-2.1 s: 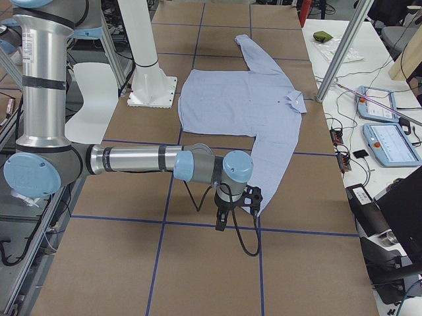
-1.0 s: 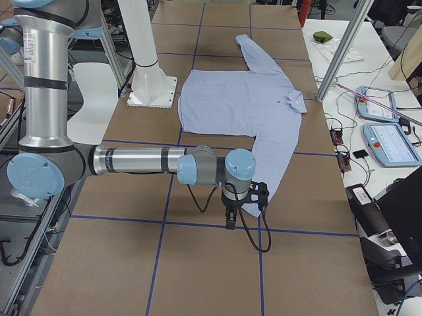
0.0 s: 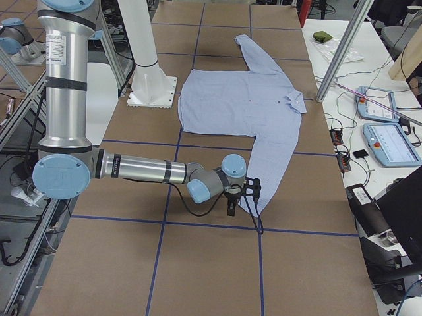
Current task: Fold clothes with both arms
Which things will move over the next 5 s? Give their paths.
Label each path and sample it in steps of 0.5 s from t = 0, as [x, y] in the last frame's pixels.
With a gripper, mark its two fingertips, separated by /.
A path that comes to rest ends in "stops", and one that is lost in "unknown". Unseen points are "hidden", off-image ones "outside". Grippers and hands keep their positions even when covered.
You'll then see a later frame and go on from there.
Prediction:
robot's right gripper: [234, 193]/[232, 212] [238, 194]/[237, 212] [241, 197]/[240, 213] [241, 200]/[240, 211] [242, 200]/[241, 211] [242, 200]/[241, 211] [241, 201]/[241, 212] [241, 202]/[241, 211] [241, 205]/[241, 208] [242, 205]/[242, 205] [250, 191]/[250, 191]

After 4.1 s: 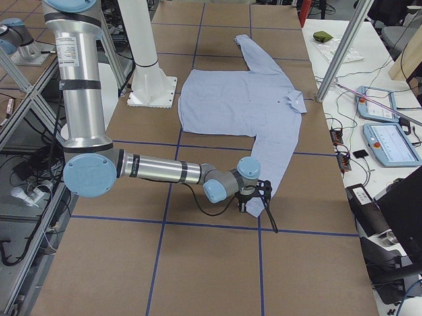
light blue shirt: [245, 109] [245, 109] [245, 108] [245, 107] [243, 103] [242, 101] stops
robot's right gripper: [241, 205]/[241, 207] [243, 204]/[243, 204] [252, 184]/[252, 184] [267, 136]/[267, 137] [272, 91]/[272, 91] [272, 69]/[272, 70] [270, 64]/[270, 64] [264, 72]/[264, 72] [260, 68]/[261, 69] [256, 62]/[261, 70] [259, 66]/[263, 76]

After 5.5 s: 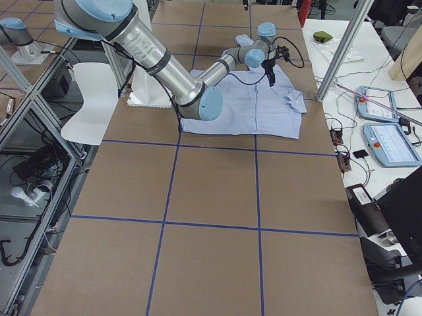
robot's left gripper: [247, 8]/[246, 12] [242, 20]/[244, 23] [239, 31]/[243, 34] [240, 36]/[242, 38] [240, 37]/[241, 38] [241, 38]/[241, 38] [243, 38]/[243, 38] [255, 36]/[255, 36] [268, 38]/[268, 38] [277, 54]/[277, 54] [285, 54]/[285, 54]
robot's right gripper: [267, 75]/[271, 86] [271, 80]/[276, 91] [269, 89]/[276, 102] [269, 92]/[276, 104] [268, 92]/[275, 105] [268, 93]/[275, 106] [267, 97]/[273, 110] [259, 112]/[264, 125] [251, 119]/[256, 133] [247, 121]/[251, 135] [246, 122]/[250, 137]

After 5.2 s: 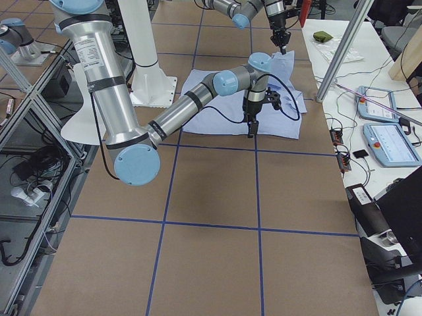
robot's left gripper: [284, 55]/[284, 55] [279, 61]/[279, 61] [268, 80]/[268, 80] [258, 100]/[260, 101] [252, 101]/[257, 101] [251, 89]/[256, 90] [243, 69]/[246, 71] [240, 63]/[243, 66] stops
robot's right gripper: [246, 123]/[250, 137] [245, 124]/[250, 138] [245, 124]/[250, 139] [245, 125]/[250, 139] [246, 123]/[250, 137] [238, 116]/[239, 130] [215, 113]/[215, 126] [195, 119]/[193, 133] [190, 126]/[188, 138] [189, 128]/[188, 137] [188, 131]/[188, 135]

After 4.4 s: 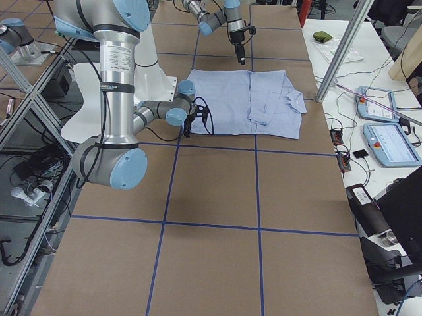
robot's left gripper: [240, 63]/[243, 66] [241, 63]/[244, 66] [241, 63]/[244, 65] [241, 63]/[244, 65] [234, 61]/[237, 64] [214, 62]/[216, 67] [202, 67]/[204, 72] [200, 69]/[201, 73] [198, 70]/[199, 74] stops
robot's right gripper: [189, 128]/[188, 137] [189, 131]/[188, 135] [188, 131]/[187, 135] [188, 132]/[188, 132] [188, 126]/[188, 126] [189, 121]/[189, 121] [191, 119]/[191, 119] stops

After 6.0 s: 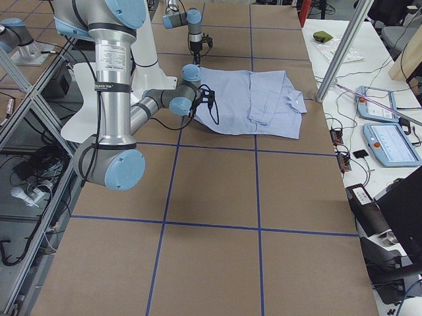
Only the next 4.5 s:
light blue shirt: [241, 101] [241, 100] [241, 99] [241, 98] [241, 97] [238, 96] [231, 93] [225, 91] [231, 93] [235, 95]
robot's left gripper: [198, 69]/[198, 70] [196, 64]/[196, 64] [201, 62]/[201, 62] [202, 62]/[202, 62] [200, 60]/[200, 60] [195, 52]/[195, 52] [190, 46]/[190, 46] [184, 43]/[184, 43] [187, 47]/[187, 47] [204, 49]/[204, 49]
robot's right gripper: [194, 116]/[194, 116] [197, 110]/[197, 110] [199, 111]/[199, 112] [202, 114]/[202, 114] [201, 111]/[201, 111] [199, 103]/[199, 103] [191, 96]/[191, 97] [182, 94]/[182, 95] [194, 96]/[194, 96] [214, 98]/[214, 99]

